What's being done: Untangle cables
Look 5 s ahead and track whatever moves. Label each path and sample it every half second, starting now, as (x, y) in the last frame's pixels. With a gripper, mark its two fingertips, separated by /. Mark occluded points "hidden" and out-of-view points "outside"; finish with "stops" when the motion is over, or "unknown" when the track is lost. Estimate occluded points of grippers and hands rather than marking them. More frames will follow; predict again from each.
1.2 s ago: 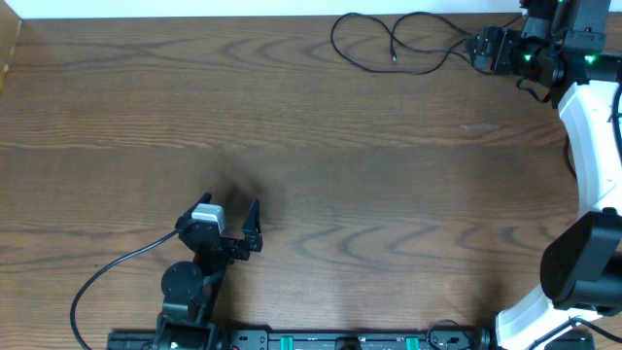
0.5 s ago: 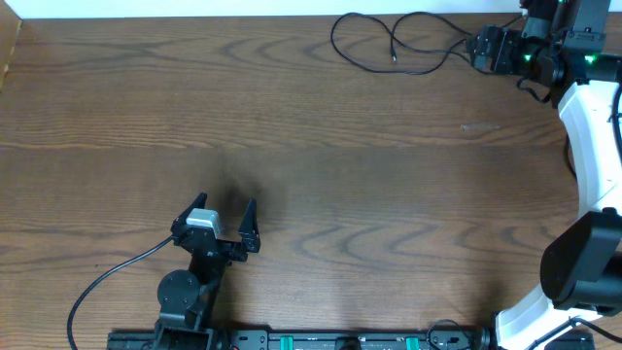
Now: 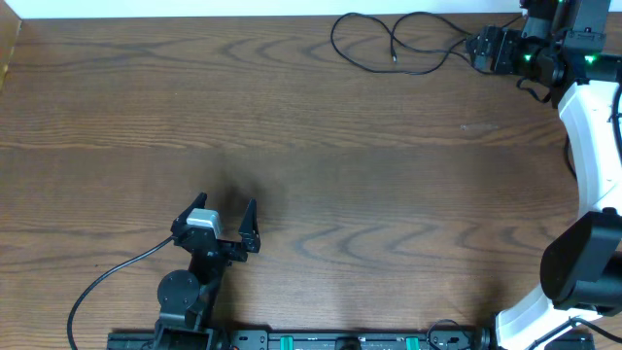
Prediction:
robot's right gripper: (469, 41)/(514, 47) (469, 41)/(514, 47) (469, 41)/(514, 47) (469, 41)/(514, 47) (469, 42)/(514, 48) (456, 44)/(502, 48) (425, 37)/(477, 34) (425, 54)/(477, 50) (422, 106)/(472, 101) (432, 161)/(482, 155) (435, 185)/(484, 180)

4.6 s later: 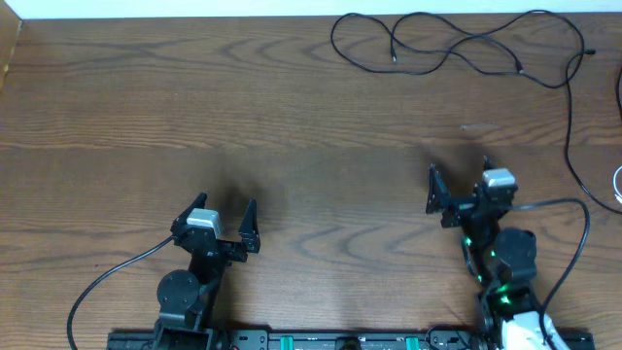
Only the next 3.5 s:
robot's right gripper: (433, 170)/(482, 164) (436, 188)/(485, 184) (443, 198)/(494, 193) (462, 194)/(516, 193) stops

